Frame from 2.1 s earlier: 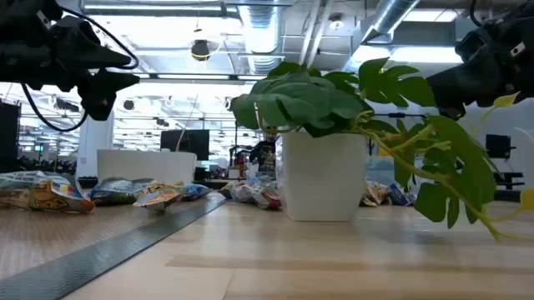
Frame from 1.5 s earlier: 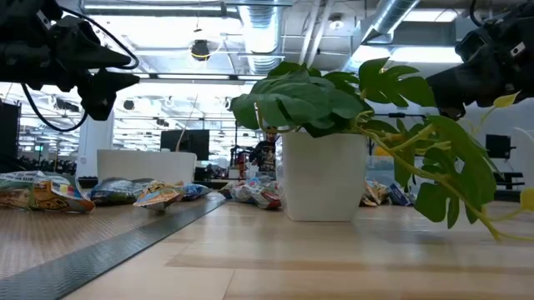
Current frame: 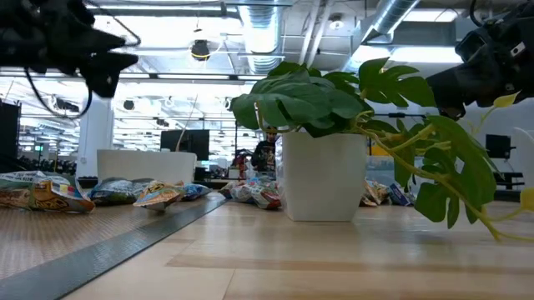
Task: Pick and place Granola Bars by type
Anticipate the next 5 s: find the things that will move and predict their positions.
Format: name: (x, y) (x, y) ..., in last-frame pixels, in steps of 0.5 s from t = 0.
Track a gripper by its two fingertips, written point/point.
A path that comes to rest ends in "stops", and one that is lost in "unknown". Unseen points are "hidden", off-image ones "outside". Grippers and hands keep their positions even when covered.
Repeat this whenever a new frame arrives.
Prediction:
green and orange granola bar packet: (42, 192) (42, 192) (42, 192) (42, 192) (43, 191) (45, 191) (116, 182) (107, 198) (100, 203) (100, 203) (127, 198)
robot's left gripper: (138, 58)/(127, 45) (148, 66)/(134, 57) (48, 117)/(3, 111) (57, 175)/(12, 176) (46, 203)/(2, 205) (34, 207)/(19, 208) (116, 168)/(107, 167) (182, 127)/(175, 126) (133, 124)/(113, 118) (105, 169)/(50, 164) (132, 206)/(88, 214)

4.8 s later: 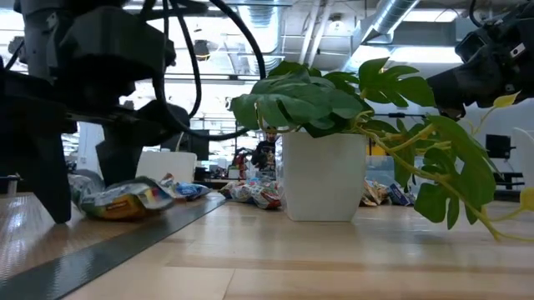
green and orange granola bar packet: (118, 197) (132, 199) hidden hidden (233, 62) (189, 100) (154, 131) hidden hidden hidden hidden
robot's left gripper: (120, 212)/(68, 219) (108, 210)/(99, 212) (133, 91)/(133, 91) outside (243, 46)/(244, 46) (186, 108)/(187, 108) (150, 132)/(151, 132) (150, 148)/(152, 149) (162, 140)/(167, 141) (217, 99)/(215, 94) (198, 81)/(178, 84)

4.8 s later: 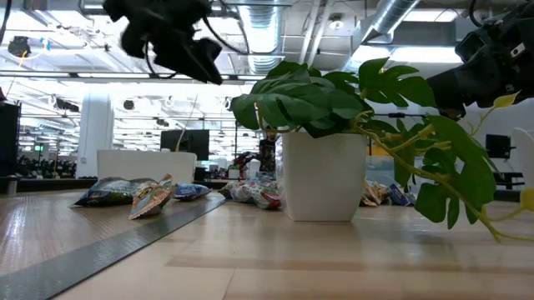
orange granola bar packet: (154, 197) (154, 197) (154, 197) (155, 197) (159, 195) (195, 169) (240, 129) (219, 120) (173, 130) (159, 133) hidden
robot's left gripper: (220, 82)/(209, 81) (174, 95)/(144, 99) (166, 180)/(132, 187) (170, 190)/(135, 198) (148, 200)/(146, 201) (191, 172)/(190, 172) (261, 123)/(260, 123) (224, 121)/(224, 122) (163, 132)/(163, 132) stops

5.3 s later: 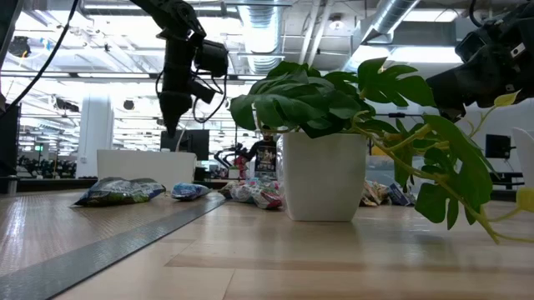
dark blue and green granola bar packet: (119, 193) (119, 193) (119, 193) (119, 193) (119, 193) (119, 193) (120, 192) (121, 191) (122, 189) (179, 147) (247, 63)
robot's left gripper: (169, 135)/(169, 136) (243, 122)/(240, 122) (237, 113)/(235, 107) (187, 121)/(191, 117) (129, 139)/(140, 136) (127, 166)/(148, 159) (114, 179)/(138, 175) (114, 205)/(136, 203) (123, 205)/(128, 204) (187, 156)/(187, 154) (256, 66)/(256, 63)

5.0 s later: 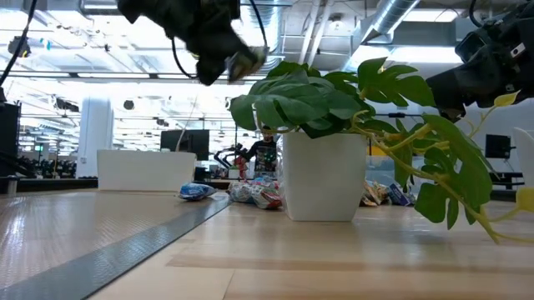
dark blue and green granola bar packet: (247, 63) (258, 62) hidden hidden hidden hidden hidden hidden hidden hidden hidden
robot's left gripper: (256, 66)/(256, 63) (265, 54)/(266, 51) (293, 72)/(294, 70) (335, 88)/(336, 88) (360, 106)/(360, 107) (361, 117)/(362, 117) (357, 117)/(364, 119) (346, 108)/(352, 107) (321, 95)/(325, 90) (268, 103)/(273, 95) (192, 145)/(202, 135)

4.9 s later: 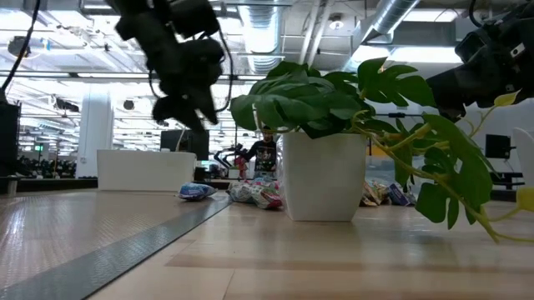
bright blue granola bar packet: (196, 192) (196, 192) (196, 192) (208, 180) (220, 168) (227, 161) hidden hidden hidden hidden hidden
robot's left gripper: (206, 135)/(215, 125) (171, 161)/(186, 153) (189, 187)/(208, 177) (184, 196)/(201, 189) (196, 191)/(197, 190) (253, 133)/(253, 132) (281, 81)/(282, 80) (287, 60)/(288, 59) (317, 78)/(317, 77) (340, 104)/(341, 104) (355, 119)/(355, 119)

